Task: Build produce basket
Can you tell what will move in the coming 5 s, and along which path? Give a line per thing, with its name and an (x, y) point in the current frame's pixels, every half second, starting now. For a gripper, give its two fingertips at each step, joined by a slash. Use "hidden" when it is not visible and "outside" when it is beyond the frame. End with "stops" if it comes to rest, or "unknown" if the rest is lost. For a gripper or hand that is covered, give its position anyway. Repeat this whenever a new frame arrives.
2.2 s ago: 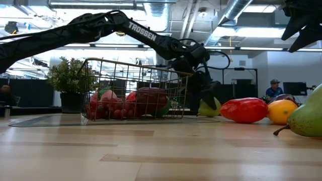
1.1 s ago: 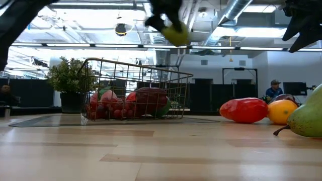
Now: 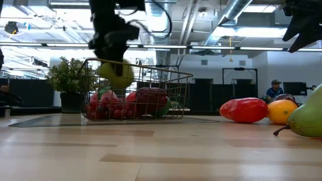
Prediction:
yellow-green pear: (116, 74) (117, 78) (117, 83) (118, 86) (118, 86) (118, 86) (118, 86) (118, 86) (117, 86) (112, 85) (112, 85)
red mango: (244, 110) (244, 110) (244, 110) (244, 110) (244, 110) (244, 110) (235, 110) (213, 108) (197, 107) (203, 109) (208, 109)
robot's left gripper: (112, 74)/(119, 76) (116, 87)/(121, 86) (112, 89)/(120, 88) (117, 66)/(122, 60) (177, 35)/(192, 21) (230, 53)/(247, 47) (249, 86)/(261, 89) (236, 109)/(247, 111) (235, 107)/(250, 105) (210, 85)/(236, 84) (204, 84)/(231, 86)

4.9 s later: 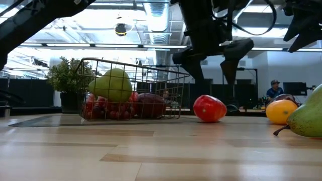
red mango: (209, 109) (204, 109) (201, 110) (201, 110) (205, 86) (190, 49) (157, 67) (162, 82) (162, 87) (162, 91) (160, 94)
robot's left gripper: (204, 84)/(231, 86) (202, 99)/(230, 106) (193, 104)/(222, 110) (193, 111)/(215, 115) (211, 98)/(232, 96) (169, 39)/(183, 38) (151, 64)/(161, 68) (157, 82)/(167, 85) (158, 73)/(168, 74) (157, 74)/(172, 76) (200, 38)/(220, 25)

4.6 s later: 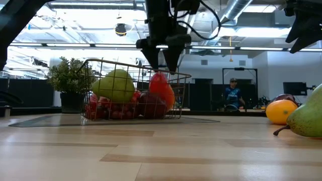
yellow lemon: (282, 112) (282, 112) (282, 112) (282, 112) (282, 112) (282, 112) (279, 112) (276, 112) stops
dark red apple: (284, 107) (284, 107) (284, 107) (284, 107) (284, 107) (284, 107) (285, 106) (289, 105) stops
robot's left gripper: (157, 72)/(172, 75) (213, 32)/(234, 15) (252, 62)/(280, 42) (262, 88)/(296, 69) (204, 15)/outside outside outside outside outside outside outside
robot's right gripper: (285, 43)/(291, 54) (289, 43)/(295, 55) (304, 53)/(316, 61) (300, 54)/(313, 62) (274, 72)/(292, 71) (281, 90)/(294, 85) (279, 103)/(290, 98) (255, 80)/(266, 84) (317, 82)/outside outside outside

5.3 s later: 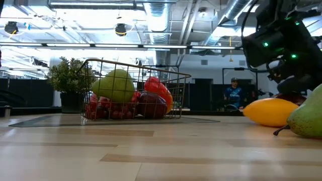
yellow lemon: (272, 112) (255, 112) (239, 112) (226, 112) (237, 113) (255, 115) (258, 116) stops
dark red apple: (291, 106) (279, 106) (267, 107) (256, 108) (251, 108) (250, 108) stops
orange-yellow mango: hidden hidden hidden hidden (260, 107) (197, 110) (195, 110) (194, 109) (192, 108) (170, 80) (143, 46)
robot's left gripper: outside outside outside outside outside (165, 0)/outside (194, 70)/(215, 66) (187, 103)/(207, 106) (180, 115)/(193, 118) (189, 67)/(200, 63) (145, 28)/(151, 28)
robot's right gripper: outside (261, 94)/(261, 94) outside outside (315, 107)/(315, 107) (285, 52)/(286, 53) (308, 40)/(309, 41) outside outside outside outside

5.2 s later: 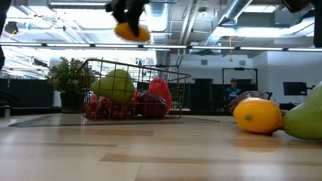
dark red apple: (249, 108) (249, 108) (249, 108) (248, 108) (248, 108) (244, 107) (222, 106) (205, 105) (197, 105) (176, 105) (162, 105)
orange-yellow mango: (132, 32) (109, 73) (105, 76) (104, 80) (104, 84) (103, 87) stops
robot's left gripper: (131, 35)/(137, 36) (109, 77)/(114, 77) (105, 82)/(111, 81) (100, 81)/(110, 78) (121, 48)/(133, 39) (126, 29)/(138, 9) (129, 18)/outside (150, 27)/(168, 0) (144, 24)/outside (139, 24)/outside (155, 33)/outside
robot's right gripper: (321, 43)/outside (321, 44)/outside (321, 44)/outside (298, 49)/(302, 52) (269, 73)/(273, 73) (260, 99)/(263, 99) (228, 62)/(229, 67) (237, 81)/(239, 82) (208, 111)/(209, 111) (203, 69)/(203, 70) (235, 15)/(235, 16)

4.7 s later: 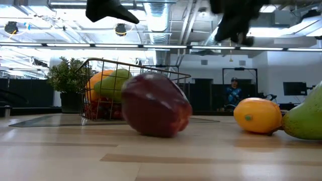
yellow lemon: (258, 116) (258, 116) (264, 115) (267, 115) stops
dark red apple: (156, 105) (167, 105) (211, 106) (230, 106) (228, 106) (226, 106) (211, 97) (193, 86) (164, 21) (157, 33) (152, 54)
robot's left gripper: (140, 23)/outside (164, 55)/(168, 20) (192, 97)/(199, 84) (185, 100)/(212, 76) (199, 70)/(236, 34) (213, 95)/(259, 81) (208, 130)/(255, 126) (197, 124)/(234, 118) (172, 41)/(192, 26) (160, 42)/(175, 37) (156, 74)/(171, 71)
robot's right gripper: (216, 40)/(216, 41) (248, 19)/(248, 20) (263, 30)/(263, 31) (280, 51)/(281, 52) (279, 55)/(280, 56) (279, 54)/(279, 55) (280, 55)/(280, 56) (283, 54)/(284, 55) (296, 51)/(296, 52) (293, 52)/(294, 53) (286, 59)/(286, 60)

